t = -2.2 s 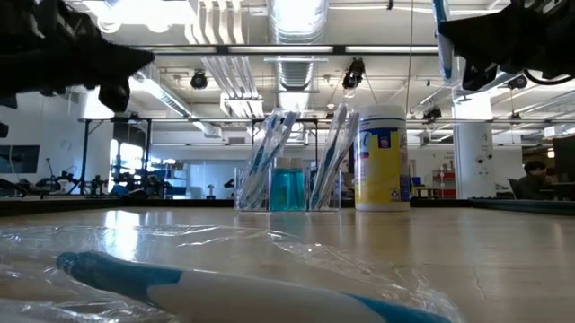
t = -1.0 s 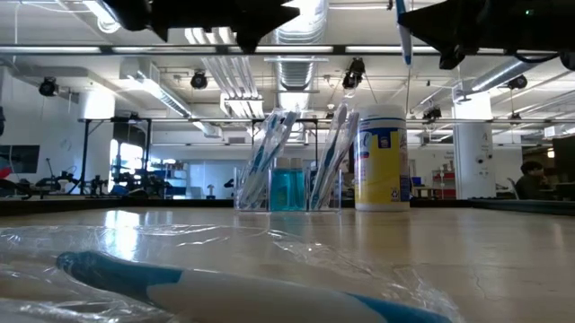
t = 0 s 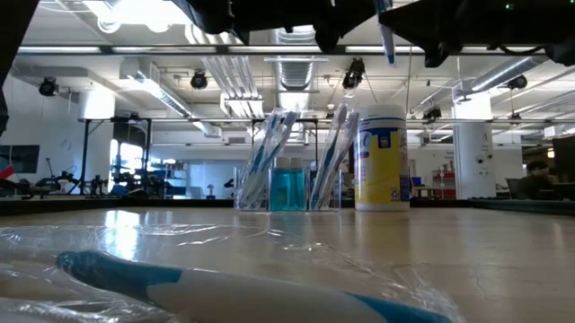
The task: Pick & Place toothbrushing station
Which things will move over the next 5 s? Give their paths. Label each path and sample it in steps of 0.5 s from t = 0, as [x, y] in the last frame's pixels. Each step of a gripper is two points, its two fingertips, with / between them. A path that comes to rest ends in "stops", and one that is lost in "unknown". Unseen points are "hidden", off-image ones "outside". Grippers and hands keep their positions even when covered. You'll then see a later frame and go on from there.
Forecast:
wrapped blue and white toothbrush: [383, 8] [380, 7] [368, 15] [306, 24] [227, 44] [170, 62] [167, 41] [201, 39] [289, 68] [319, 115] [320, 128]
robot's left gripper: outside outside outside [322, 1]/outside [211, 33]/[211, 31] [172, 70]/[172, 69] [160, 94]/[160, 92] [198, 17]/[198, 15] [293, 63]/[293, 63] [324, 112]/[325, 112] [327, 137]/[328, 137]
robot's right gripper: [378, 20]/[378, 21] [374, 18]/[374, 20] [374, 22]/[373, 24] [374, 13]/[374, 23] [394, 7]/[393, 11] [434, 20]/[434, 20] [443, 24]/[443, 24] [441, 28]/[441, 28] [436, 43]/[435, 43] [435, 44]/[434, 45] [435, 36]/[435, 37]

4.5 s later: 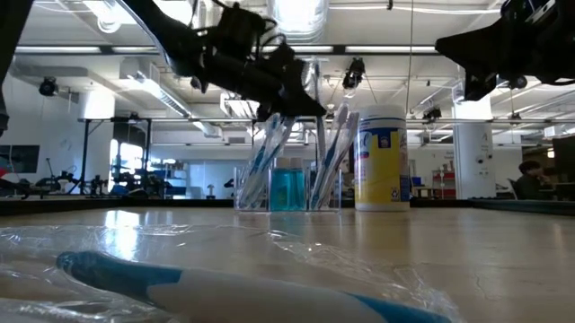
wrapped blue and white toothbrush: [319, 115] [320, 128] [320, 128] [319, 119] [320, 131] [323, 137] [322, 149] [323, 155] stops
robot's left gripper: [324, 112]/[325, 112] [327, 137]/[328, 137] [325, 128]/[326, 128] [322, 117]/[323, 117] [324, 124]/[325, 124] [326, 139]/[327, 139] [325, 136]/[332, 135] [317, 106]/[327, 102] [313, 105]/[323, 100] [309, 76]/[316, 68] [221, 6]/outside
robot's right gripper: [435, 44]/[434, 45] [435, 36]/[435, 37] [436, 30]/[436, 30] stops

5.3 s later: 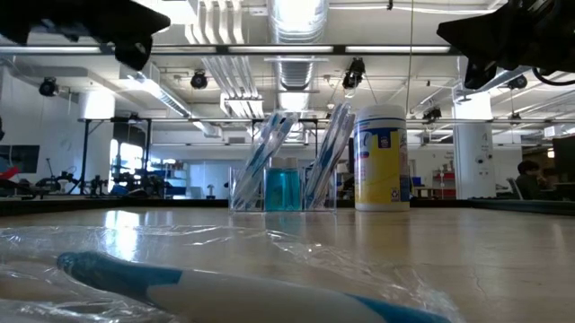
wrapped blue and white toothbrush: [244, 293] [244, 293] [244, 293] [244, 293] [244, 293] [244, 293] [244, 293] [245, 293] [246, 293] [241, 192] [234, 67]
robot's left gripper: [167, 17]/[166, 16] [132, 45]/[132, 45] [132, 84]/[132, 84] [134, 86]/[132, 85] [133, 86]/[132, 85] [133, 87]/[132, 86] [135, 84]/[133, 83] [134, 87]/[132, 86] [133, 89]/[132, 89] stops
robot's right gripper: [437, 28]/[437, 29] [437, 29]/[436, 30] [436, 31]/[436, 32] [430, 22]/[429, 22] [374, 5]/[373, 5] outside outside/[102, 37] [35, 183]/[144, 219] [38, 215]/[143, 239] [120, 275]/[173, 273] [194, 177]/[196, 177]

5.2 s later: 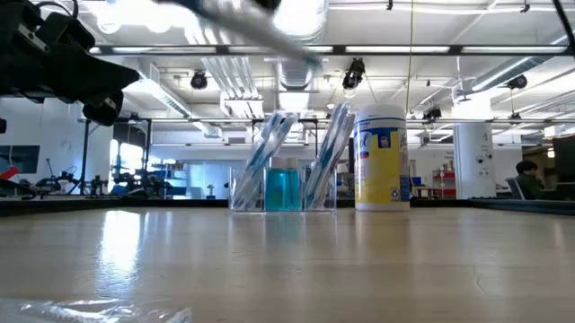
wrapped blue and white toothbrush: [232, 17] hidden [349, 27] [321, 37] [279, 42] [246, 35] [247, 30] [247, 32] [245, 54] [242, 63] [243, 64]
robot's left gripper: [133, 93]/[131, 92] [133, 93]/[131, 92] [135, 90]/[134, 89] [141, 100]/[140, 99] [160, 85]/[155, 82] [210, 56]/[198, 43] [250, 62]/[239, 48] [254, 59]/[252, 57] [249, 82]/[248, 81] [245, 95]/[244, 94] [241, 91]/[235, 86]
robot's right gripper: outside/[153, 0] outside outside [341, 17]/[341, 17] [260, 21]/[260, 22] [245, 6]/[245, 7] [249, 4]/[249, 5] [249, 5]/[249, 6] outside/[247, 8] outside/[248, 11] [256, 10]/[256, 11]

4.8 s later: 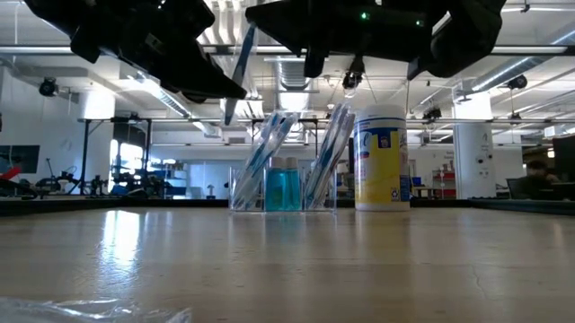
wrapped blue and white toothbrush: [241, 66] [271, 74] [316, 92] [323, 96] [324, 121] [321, 144] [319, 155] stops
robot's left gripper: [244, 96]/[243, 95] [228, 73]/[212, 60] [165, 72]/[153, 61] [132, 79]/[132, 78] [129, 79]/[128, 78] [130, 79]/[128, 78] [130, 79]/[128, 78] [129, 79]/[128, 78] [125, 83]/[124, 82] [124, 74]/[124, 74] [116, 68]/[116, 68]
robot's right gripper: [247, 7]/[247, 8] [276, 15]/[276, 15] [315, 63]/[315, 63] [320, 70]/[321, 70] [322, 100]/[323, 100] [322, 129]/[322, 129] [322, 141]/[323, 141] [313, 116]/[325, 120] [319, 24]/[329, 35] [342, 23]/[342, 24] [369, 3]/[369, 3]

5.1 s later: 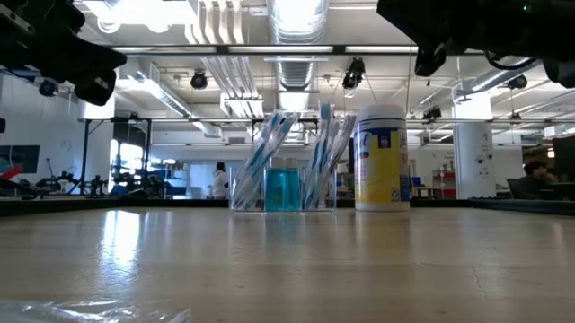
robot's left gripper: [120, 66]/[119, 65] [126, 72]/[126, 72] [126, 79]/[126, 79] [130, 77]/[130, 77] [134, 82]/[133, 82] [125, 86]/[125, 85] [130, 88]/[129, 86] [96, 52]/[95, 52] outside outside outside
robot's right gripper: [377, 5]/[377, 6] [389, 28]/[389, 28] [439, 4]/[438, 4] [462, 5]/[462, 5] [471, 25]/[470, 25] [464, 44]/[464, 44] [456, 45]/[456, 46] [456, 45]/[456, 45] [452, 43]/[451, 43] [439, 30]/[439, 31] outside

